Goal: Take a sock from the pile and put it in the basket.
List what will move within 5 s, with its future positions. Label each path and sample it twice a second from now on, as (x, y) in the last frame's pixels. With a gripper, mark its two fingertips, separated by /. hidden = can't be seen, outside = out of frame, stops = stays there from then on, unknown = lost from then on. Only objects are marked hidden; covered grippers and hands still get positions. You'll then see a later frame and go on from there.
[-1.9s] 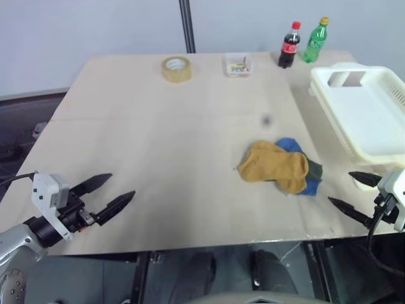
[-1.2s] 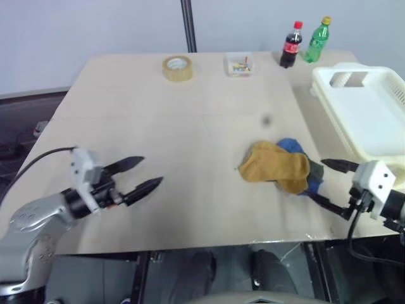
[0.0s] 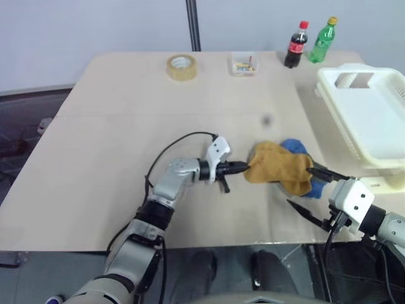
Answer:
mustard yellow sock: (278, 167) (251, 174) (204, 184) (189, 171) (182, 178) (180, 181) (180, 180) (179, 179) (136, 175) (181, 191) (202, 191)
left gripper: (249, 165)/(250, 167) (221, 175)/(223, 177) (176, 187)/(177, 189) (161, 171)/(162, 173) (154, 184)/(156, 186) (145, 186)/(154, 193) (146, 188)/(159, 194) (153, 188)/(159, 190) (115, 173)/(117, 175) (193, 187)/(197, 190) (184, 185)/(191, 194)
right gripper: (306, 169)/(287, 199) (306, 170)/(287, 201) (288, 166)/(274, 198) (279, 162)/(266, 195) (275, 160)/(262, 193) (250, 152)/(240, 185) (234, 152)/(225, 185) (243, 152)/(234, 185) (254, 149)/(243, 181) (267, 151)/(253, 181) (245, 158)/(232, 187)

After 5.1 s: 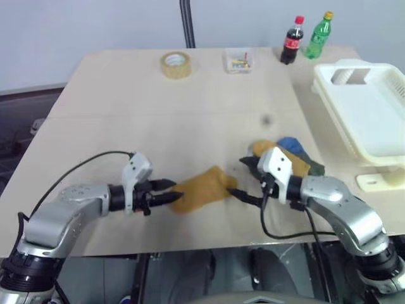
mustard yellow sock: (204, 189) (204, 186) (209, 187) (214, 187) (212, 188) (212, 188) (212, 188) (212, 188) (196, 200) (194, 203) (194, 203)
mustard yellow sock: (282, 166) (282, 166) (283, 166) (283, 166) (282, 166) (283, 166) (281, 164) (255, 155) (185, 158) (192, 160) (190, 158)
left gripper: (177, 183)/(184, 194) (179, 186)/(184, 189) (191, 163)/(197, 169) (205, 136)/(214, 146) (248, 135)/(258, 144) (255, 139)/(265, 148) (259, 140)/(263, 144) (232, 136)/(234, 138) (158, 155)/(160, 156) (175, 159)/(178, 160) (169, 161)/(171, 163)
right gripper: (239, 160)/(226, 189) (229, 177)/(228, 180) (251, 170)/(246, 179) (274, 160)/(265, 177) (294, 156)/(278, 172) (315, 165)/(291, 187) (323, 166)/(295, 191) (310, 159)/(286, 186) (276, 148)/(262, 179) (219, 141)/(206, 166) (215, 148)/(208, 158)

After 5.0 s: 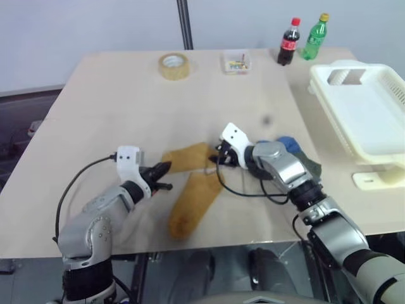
mustard yellow sock: (194, 203) (194, 205) (194, 205) (197, 190) (201, 175) (201, 167) (201, 166) (201, 165) (201, 165) (212, 160) (223, 153)
mustard yellow sock: (190, 158) (198, 168) (193, 190) (197, 180) (200, 170) (201, 165) (201, 165) (201, 163) (201, 163) (211, 158) (223, 152)
left gripper: (169, 161)/(171, 163) (180, 179)/(184, 180) (175, 208)/(178, 210) (177, 190)/(179, 192) (178, 172)/(181, 175) (175, 166)/(178, 168) (172, 174)/(175, 175) (147, 172)/(163, 177) (162, 168)/(177, 172) (206, 164)/(209, 167) (224, 156)/(230, 161)
right gripper: (215, 148)/(208, 158) (219, 148)/(215, 155) (213, 165)/(211, 171) (222, 165)/(219, 170) (230, 165)/(227, 169) (230, 160)/(227, 164) (229, 159)/(227, 163) (236, 145)/(234, 151) (218, 161)/(216, 165) (219, 163)/(218, 166) (225, 163)/(223, 166)

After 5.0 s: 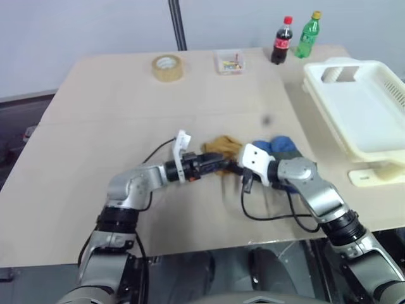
mustard yellow sock: (223, 153) (228, 155) (228, 148) (230, 143) (229, 144) (229, 144) (205, 154) (215, 157) (190, 153) (177, 164) (167, 171)
mustard yellow sock: (223, 152) (228, 153) (228, 147) (230, 142) (229, 142) (229, 143) (205, 152) (215, 156) (190, 152) (176, 163) (167, 170)
left gripper: (224, 156)/(230, 161) (219, 148)/(225, 152) (213, 150)/(225, 158) (212, 144)/(228, 156) (215, 142)/(229, 158) (222, 144)/(227, 149) (202, 152)/(205, 153) (213, 156)/(216, 158) (188, 149)/(190, 151) (170, 166)/(173, 167) (165, 175)/(168, 176)
right gripper: (225, 163)/(223, 166) (222, 169)/(221, 172) (224, 163)/(223, 166) (224, 162)/(223, 165) (222, 162)/(221, 164) (222, 162)/(221, 165) (221, 163)/(219, 166) (228, 167)/(227, 170) (242, 160)/(241, 162) (229, 159)/(228, 161) (201, 156)/(201, 158)

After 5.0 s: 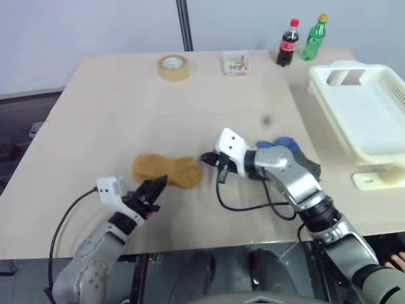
mustard yellow sock: (167, 171) (164, 173) (162, 174) (164, 174) (166, 173) (171, 171) (176, 170) (186, 171) (203, 171) (214, 173) (216, 174)
mustard yellow sock: (167, 170) (164, 172) (162, 174) (164, 173) (166, 172) (171, 170) (175, 169) (186, 170) (203, 170) (214, 173) (216, 173)
left gripper: (165, 175)/(168, 176) (149, 177)/(151, 179) (106, 168)/(128, 167) (125, 168)/(140, 167) (144, 167)/(153, 168) (157, 164)/(161, 166) (165, 162)/(169, 164) (184, 151)/(189, 154) (210, 156)/(213, 160) (221, 164)/(226, 175) (220, 168)/(229, 191)
right gripper: (201, 156)/(201, 158) (187, 167)/(186, 170) (180, 170)/(179, 173) (184, 172)/(183, 175) (187, 174)/(186, 177) (185, 173)/(185, 176) (175, 169)/(175, 172) (186, 164)/(185, 167) (207, 163)/(207, 166) (226, 166)/(224, 168) (236, 163)/(234, 165)

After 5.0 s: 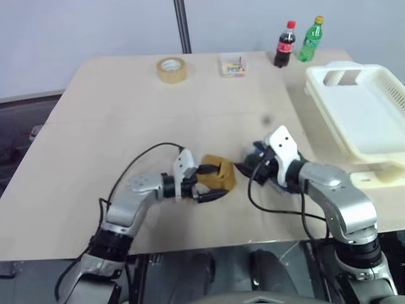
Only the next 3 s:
mustard yellow sock: (216, 174) (216, 174) (212, 175) (227, 136) (341, 77) (337, 91) (338, 93)
mustard yellow sock: (216, 173) (216, 174) (212, 175) (227, 135) (341, 76) (337, 90) (338, 93)
left gripper: (220, 168)/(229, 191) (193, 170)/(204, 196) (184, 172)/(197, 198) (184, 157)/(199, 183) (213, 103)/(233, 126) (213, 104)/(234, 125) (157, 145)/(179, 162)
right gripper: (236, 163)/(234, 165) (217, 171)/(214, 173) (214, 181)/(211, 182) (231, 139)/(229, 141) (339, 80)/(337, 83) (339, 86)/(335, 92) (314, 129)/(312, 132)

